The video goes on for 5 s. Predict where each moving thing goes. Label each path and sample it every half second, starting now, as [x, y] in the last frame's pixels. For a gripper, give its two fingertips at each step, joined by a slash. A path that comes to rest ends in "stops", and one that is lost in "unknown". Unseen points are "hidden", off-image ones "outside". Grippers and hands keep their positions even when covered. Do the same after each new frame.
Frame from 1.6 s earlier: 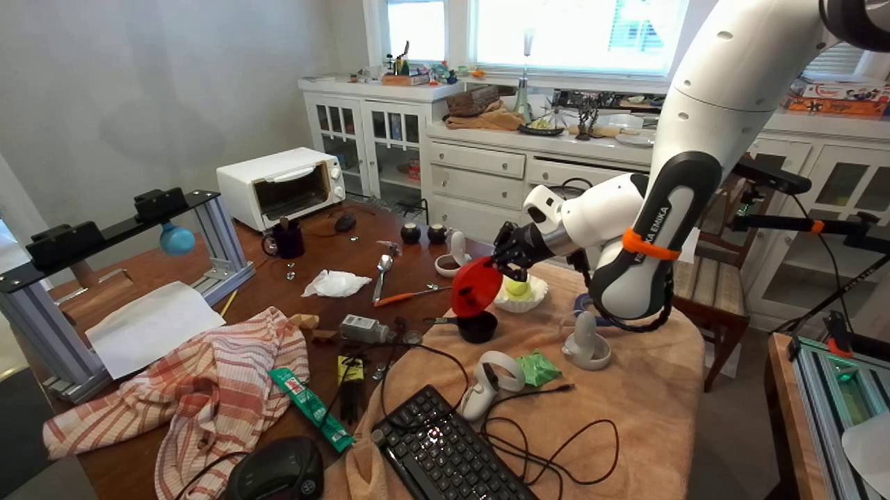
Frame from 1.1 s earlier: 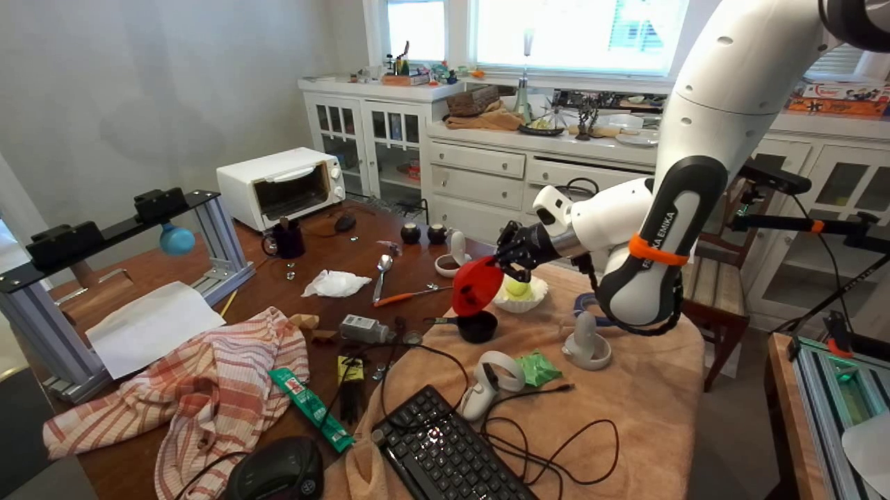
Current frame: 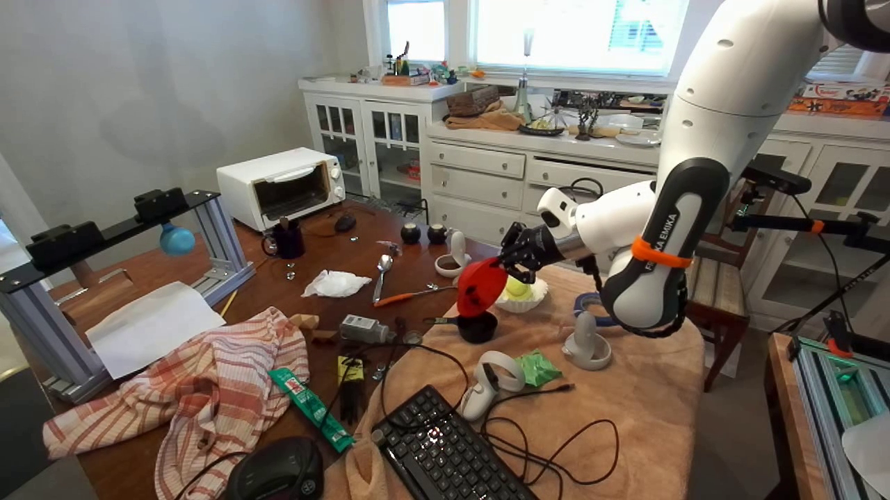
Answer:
red plastic bowl: [483, 287] [482, 286] [481, 285] [481, 286] [479, 284] [476, 279] [471, 274] [466, 270] [463, 267] [459, 266] [449, 253]
small black pieces: [473, 299] [476, 302] [478, 314] [477, 329] stops
gripper: [491, 264]/[491, 266] [492, 260]/[492, 261] [490, 262]/[490, 263] [490, 263]/[490, 264] [489, 263]/[489, 264] [487, 262]/[487, 263] [483, 271]/[483, 272] [482, 256]/[482, 256] [479, 255]/[479, 256] [479, 256]/[479, 257] [471, 249]/[470, 249]

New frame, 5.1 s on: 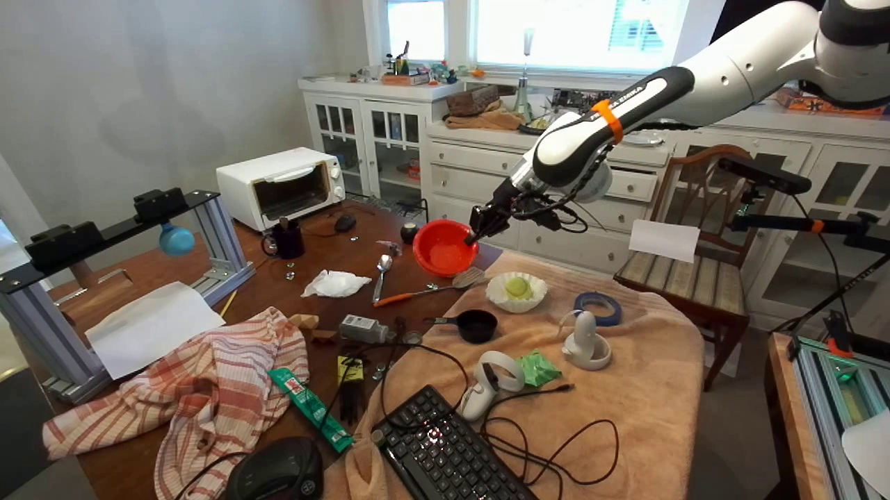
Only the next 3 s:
red plastic bowl: [445, 249] [433, 260] [424, 271] [431, 285] [430, 294] stops
gripper: [469, 245]/[468, 245] [457, 258]/[456, 257] [448, 268]/[447, 268] [454, 280]/[453, 280] [453, 288]/[452, 288] [454, 292]/[447, 290] [461, 281]/[442, 278]

